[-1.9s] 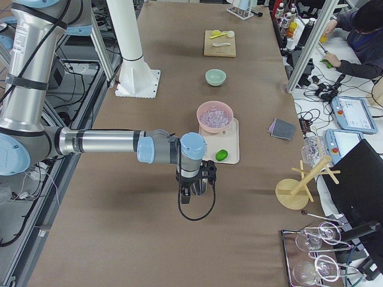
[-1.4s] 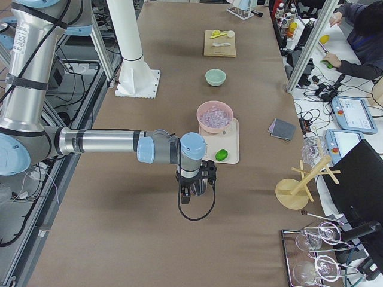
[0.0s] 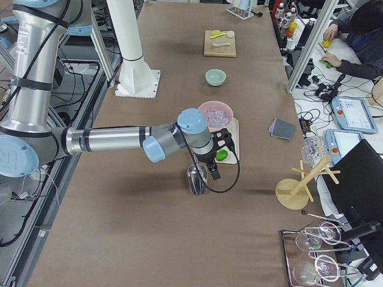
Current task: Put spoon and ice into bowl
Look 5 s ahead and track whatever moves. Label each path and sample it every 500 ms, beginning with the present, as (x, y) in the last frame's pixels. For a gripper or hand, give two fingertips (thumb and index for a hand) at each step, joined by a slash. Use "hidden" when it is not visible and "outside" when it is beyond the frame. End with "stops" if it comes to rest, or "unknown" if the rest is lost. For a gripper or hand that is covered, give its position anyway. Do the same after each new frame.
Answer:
white spoon: (221, 44) (221, 44) (221, 44) (221, 44) (221, 44) (221, 44) (221, 44) (221, 44) (221, 47) (222, 54) (220, 62)
robot's left gripper: outside outside outside/(220, 2) (223, 15)/(223, 19) (225, 31)/(225, 36) (223, 40)/(224, 45) (223, 44)/(223, 46) (223, 44)/(223, 45) (224, 44)/(225, 44) (224, 54)/(225, 54) (222, 62)/(223, 63)
robot's right gripper: (210, 158)/(217, 176) (219, 126)/(223, 142) (223, 108)/(224, 123) (221, 97)/(220, 109) (217, 96)/(216, 107) stops

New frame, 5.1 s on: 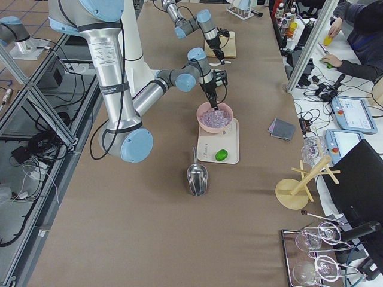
white spoon: (220, 63) (219, 67) (219, 71) (218, 75) (218, 75) (218, 75) (218, 75) (218, 75) hidden hidden (218, 75)
clear ice cube: (218, 117) (218, 117) (218, 117) (218, 117) (218, 117) (218, 117) (219, 114) (219, 109) (221, 98) (218, 89) (215, 80)
yellow lemon: (328, 40) (331, 44) (333, 49) (336, 53) (337, 49) (335, 46) (333, 43) (332, 40) (327, 38) (325, 38) (323, 37)
hand on the right: (332, 37)/(329, 36) (335, 42)/(330, 40) (337, 47)/(331, 45) (340, 52)/(333, 49) (341, 48)/(333, 48) (338, 45)/(331, 44) (337, 43)/(330, 42) (335, 40)/(329, 40) (330, 37)/(324, 38) (328, 36)/(323, 36) (327, 35)/(322, 35)
robot's left gripper: (222, 63)/(223, 64) (217, 68)/(218, 69) (214, 60)/(216, 64) (217, 37)/(216, 43) (219, 31)/(218, 37) (219, 31)/(218, 37) (219, 31)/(218, 37) (219, 31)/(218, 37) (223, 22)/(221, 28) (231, 4)/(226, 10) outside/(224, 5)
robot's right gripper: (216, 98)/(217, 109) (217, 99)/(218, 110) (217, 99)/(219, 110) (218, 104)/(219, 113) (219, 109)/(219, 116) (218, 109)/(219, 116) (218, 110)/(218, 115) (220, 106)/(220, 109) (222, 94)/(222, 97) (216, 81)/(216, 84) (215, 73)/(215, 75)

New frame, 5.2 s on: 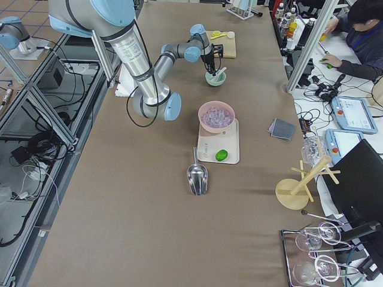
yellow lemon: (323, 36) (326, 38) (330, 40) (331, 40) (330, 39) (332, 38) stops
hand on the right: (326, 35)/(321, 35) (330, 34)/(325, 33) (334, 33)/(329, 32) (334, 32)/(330, 31) (332, 32)/(328, 30) (336, 34)/(330, 32) (338, 36)/(332, 33) (337, 36)/(331, 33) (336, 36)/(331, 35) (336, 38)/(330, 38) (328, 35)/(322, 34)
robot's left gripper: (227, 0)/(223, 6) (224, 2)/(219, 7) (218, 1)/(215, 6) outside outside stops
robot's right gripper: (214, 73)/(214, 75) (212, 73)/(211, 77) (214, 68)/(213, 77) (222, 76)/(222, 86) (232, 98)/(236, 109) (223, 137)/(229, 152) (187, 166)/(188, 185) (178, 180)/(174, 200) (176, 182)/(173, 202) (174, 182)/(170, 203) (174, 182)/(170, 203)

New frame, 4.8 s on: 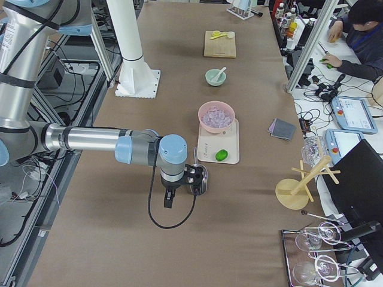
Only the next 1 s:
hand on the right: (336, 39)/(329, 39) (317, 29)/(312, 26) (299, 18)/(295, 12)

